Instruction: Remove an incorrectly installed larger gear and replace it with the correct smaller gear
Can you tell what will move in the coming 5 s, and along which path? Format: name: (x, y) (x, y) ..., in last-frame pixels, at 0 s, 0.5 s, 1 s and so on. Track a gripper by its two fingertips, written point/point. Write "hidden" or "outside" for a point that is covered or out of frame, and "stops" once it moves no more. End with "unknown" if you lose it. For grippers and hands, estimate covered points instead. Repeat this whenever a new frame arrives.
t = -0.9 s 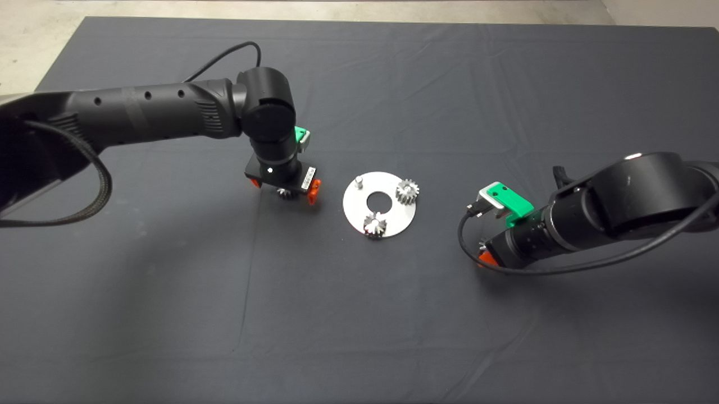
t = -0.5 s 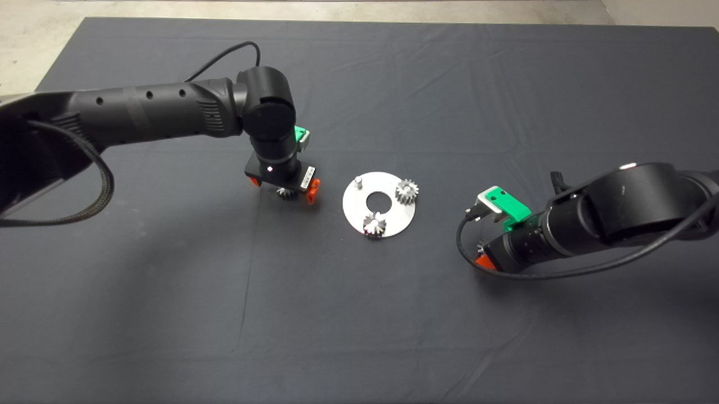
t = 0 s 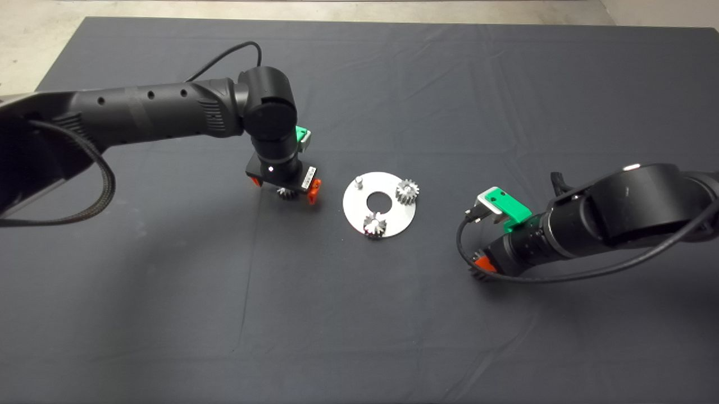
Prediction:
smaller silver gear: (286, 187) (286, 187) (286, 187) (286, 187) (286, 187) (286, 188) (285, 189) (285, 189) (286, 189) (301, 175) (325, 162)
left gripper: (258, 185)/(312, 202) (265, 186)/(313, 202) (266, 187)/(311, 202) (267, 188)/(307, 202) (268, 190)/(304, 202) (270, 190)/(300, 200) (272, 191)/(297, 199) (272, 191)/(297, 199) (273, 190)/(298, 199) (287, 176)/(312, 185) (312, 162)/(337, 172)
right gripper: (472, 264)/(482, 251) (472, 267)/(482, 253) (477, 266)/(486, 252) (482, 264)/(491, 251) (488, 263)/(495, 249) (519, 256)/(527, 245) (553, 259)/(560, 250) (583, 285)/(590, 278) (594, 292)/(601, 285) (598, 298)/(604, 292) (602, 301)/(609, 294)

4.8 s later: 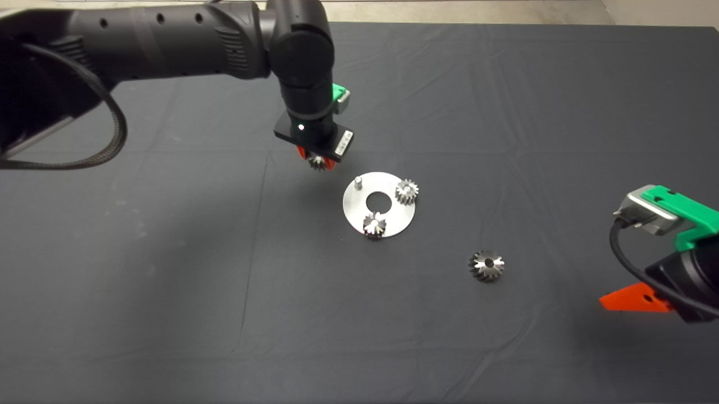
smaller silver gear: (318, 158) (336, 168) (352, 177) (353, 180) stops
left gripper: (304, 158)/(329, 168) (322, 167)/(348, 177) (338, 174)/(364, 185) (339, 178)/(365, 188) (340, 177)/(365, 187) (341, 175)/(365, 185) (344, 178)/(368, 187) (344, 178)/(368, 187) (339, 171)/(366, 181) (334, 163)/(363, 174) (329, 155)/(361, 167)
right gripper: (599, 300)/(606, 293) (608, 302)/(615, 295) (616, 304)/(622, 298) stops

